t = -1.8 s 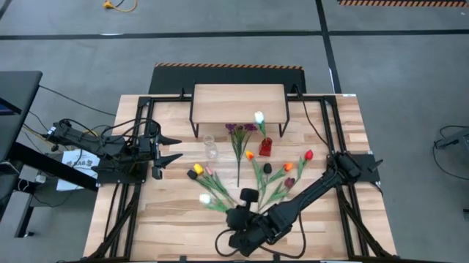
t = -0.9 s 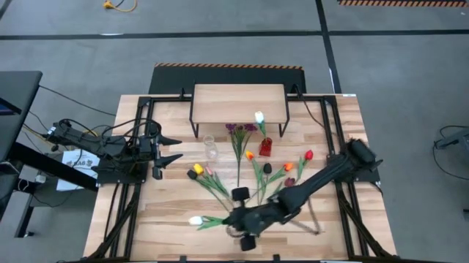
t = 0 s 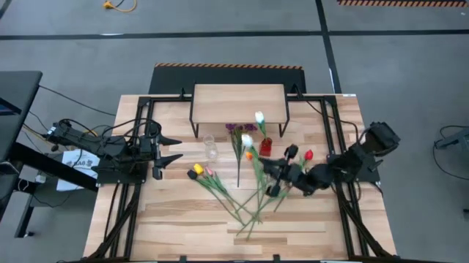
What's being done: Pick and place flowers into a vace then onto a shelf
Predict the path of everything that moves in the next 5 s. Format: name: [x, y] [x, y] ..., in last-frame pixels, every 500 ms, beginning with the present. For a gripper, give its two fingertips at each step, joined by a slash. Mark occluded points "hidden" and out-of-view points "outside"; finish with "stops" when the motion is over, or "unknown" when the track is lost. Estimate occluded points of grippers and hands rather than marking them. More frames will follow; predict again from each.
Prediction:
white tulip: [255, 156] [256, 140] [254, 149] [251, 160] [250, 160] [250, 162] [250, 165] [248, 163] [248, 162] [253, 165] [255, 172]
robot's left gripper: [183, 143]/[183, 154] [183, 142]/[183, 154] [199, 143]/[200, 155] [231, 146]/[233, 158] [242, 151]/[242, 164] [242, 152]/[242, 165] [243, 154]/[242, 167] [243, 151]/[242, 164] [244, 147]/[243, 160] [252, 151]/[250, 164] [252, 155]/[250, 168]
robot's right gripper: [259, 157]/[259, 157] [259, 144]/[259, 144] [257, 150]/[257, 150] [256, 162]/[256, 162] [253, 161]/[253, 161] [254, 165]/[254, 165] [253, 166]/[253, 166] [253, 165]/[253, 165] [252, 163]/[252, 163] stops

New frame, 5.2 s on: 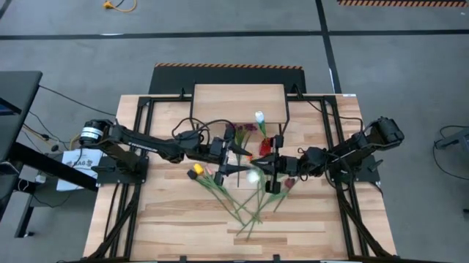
white tulip: [254, 176] [250, 187] [246, 197] stops
robot's left gripper: [252, 156]/[250, 168] [247, 161]/[246, 168] [231, 176]/[228, 181] [236, 189]/[233, 193] [238, 195]/[234, 198] [243, 197]/[239, 200] [250, 189]/[246, 193] [249, 197]/[245, 201] [247, 198]/[244, 202] [247, 200]/[244, 203] [243, 203]/[243, 203]
robot's right gripper: [250, 161]/[250, 161] [249, 162]/[249, 162] [248, 160]/[248, 160] [247, 158]/[247, 158] [252, 165]/[252, 165] [256, 172]/[256, 172] [264, 164]/[264, 164] [267, 172]/[267, 172] stops

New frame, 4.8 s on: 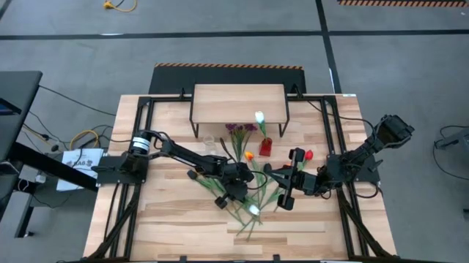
white tulip: [245, 199] [246, 198] [246, 196] [245, 195] [245, 195] [245, 195] [244, 195] [244, 196] [244, 195] [242, 188] [238, 180]
robot's left gripper: [244, 202]/[243, 203] [244, 202]/[244, 203] [244, 198]/[244, 198] [244, 198]/[244, 198] [244, 197]/[244, 197] [244, 198]/[241, 200] [245, 196]/[240, 201] [244, 198]/[241, 201] [243, 199]/[243, 199] [243, 188]/[243, 188] [237, 178]/[237, 178]

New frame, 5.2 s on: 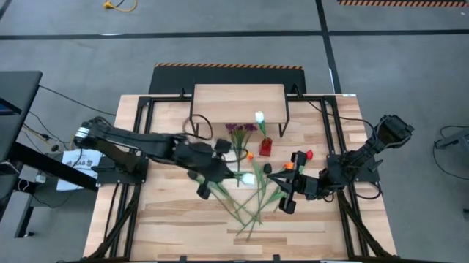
white tulip: [237, 177] [238, 171] [235, 161] [237, 152] [241, 161] [245, 170] [250, 172] [254, 174] [254, 173] [255, 169] [255, 164]
robot's left gripper: [235, 177]/[235, 177] [240, 176]/[240, 176] [231, 168]/[231, 168] [244, 140]/[244, 140] [245, 165]/[245, 165] [241, 176]/[241, 176] [246, 174]/[246, 174] [248, 173]/[248, 174] [248, 174]/[248, 174] [249, 174]/[249, 174] [248, 158]/[243, 165]
robot's right gripper: [268, 176]/[268, 176] [266, 175]/[266, 175] [267, 164]/[267, 164] [268, 164]/[268, 164] [266, 162]/[267, 159] [249, 175]/[251, 166] [244, 175]/[245, 166] [243, 173]/[244, 165] [243, 178]/[243, 170] [243, 174]/[243, 174] [243, 171]/[243, 171]

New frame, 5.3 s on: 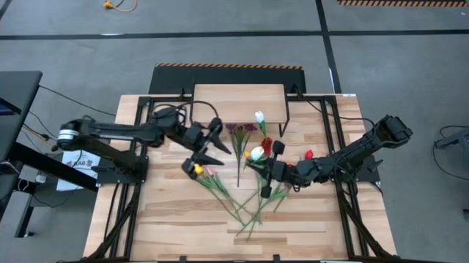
white tulip: [255, 161] [267, 147] [278, 130] [275, 123] [275, 130] [276, 136] [277, 141] stops
robot's left gripper: [230, 154]/[224, 164] [212, 151]/[210, 162] [197, 151]/[194, 161] [197, 154]/[195, 164] [198, 154]/[195, 164] [198, 154]/[195, 164] [198, 154]/[195, 164] [198, 154]/[195, 164] [198, 155]/[196, 165] [195, 165]/[191, 175] [183, 176]/[177, 186]
robot's right gripper: [246, 162]/[246, 162] [257, 147]/[257, 147] [272, 134]/[272, 134] [268, 126]/[268, 126] [269, 133]/[272, 129] [267, 145]/[272, 135] [273, 144]/[278, 134] [283, 149]/[289, 139] [293, 165]/[299, 156] [292, 177]/[299, 169] [271, 184]/[279, 177]

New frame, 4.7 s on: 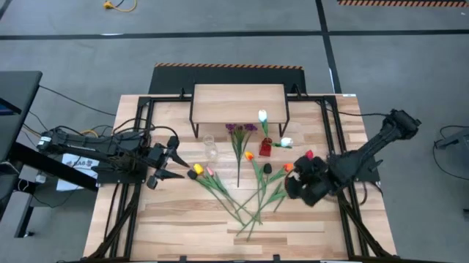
yellow tulip: [215, 186] [215, 186] [215, 186] [215, 186] [215, 186] [215, 186] [215, 186] [215, 186] [215, 186] [213, 189] [204, 201]
black tulip: [210, 191] [210, 191] [210, 191] [210, 191] [210, 191] [210, 191] [210, 191] [210, 191] [210, 191] [208, 194] [201, 206]
robot's left gripper: [189, 168]/[184, 177] [183, 179]/[177, 188] [183, 178]/[178, 188] [184, 178]/[179, 187] stops
robot's right gripper: [285, 178]/[293, 171] [261, 188]/[267, 181] [245, 196]/[248, 188] [243, 197]/[246, 190] [238, 201]/[240, 194] [237, 206]/[238, 198] [239, 205]/[240, 198] [237, 208]/[238, 201] [233, 208]/[235, 201] [235, 204]/[235, 201] [235, 201]/[235, 200]

